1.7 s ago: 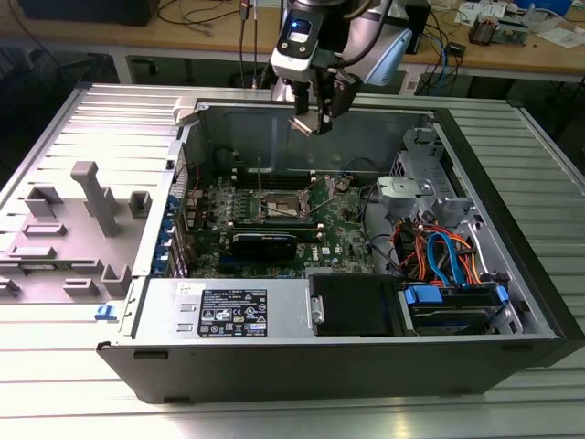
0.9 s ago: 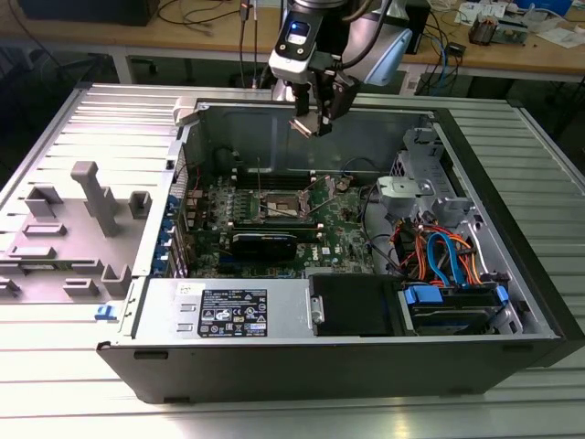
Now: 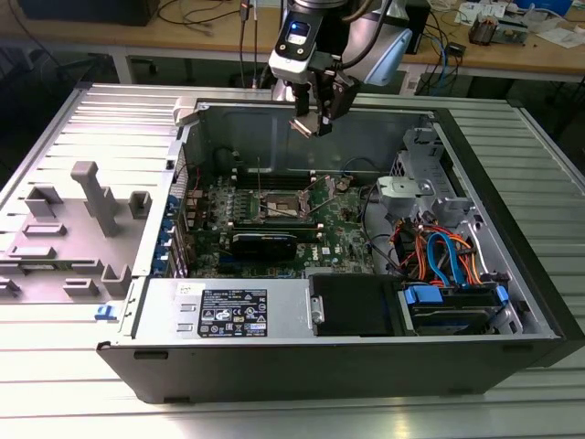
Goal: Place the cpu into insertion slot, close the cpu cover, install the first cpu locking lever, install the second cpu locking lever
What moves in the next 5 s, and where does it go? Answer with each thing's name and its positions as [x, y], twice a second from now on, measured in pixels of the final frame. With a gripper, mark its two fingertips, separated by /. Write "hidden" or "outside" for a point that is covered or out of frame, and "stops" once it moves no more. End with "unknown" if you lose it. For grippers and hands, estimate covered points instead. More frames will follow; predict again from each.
gripper: [322, 133]/[303, 117] [322, 133]/[303, 117] [322, 133]/[303, 118] [321, 135]/[304, 119] [321, 135]/[305, 119] [321, 135]/[305, 119] [321, 135]/[304, 119] [321, 137]/[306, 120] [320, 138]/[307, 121] [315, 141]/[302, 124] [312, 142]/[299, 125]

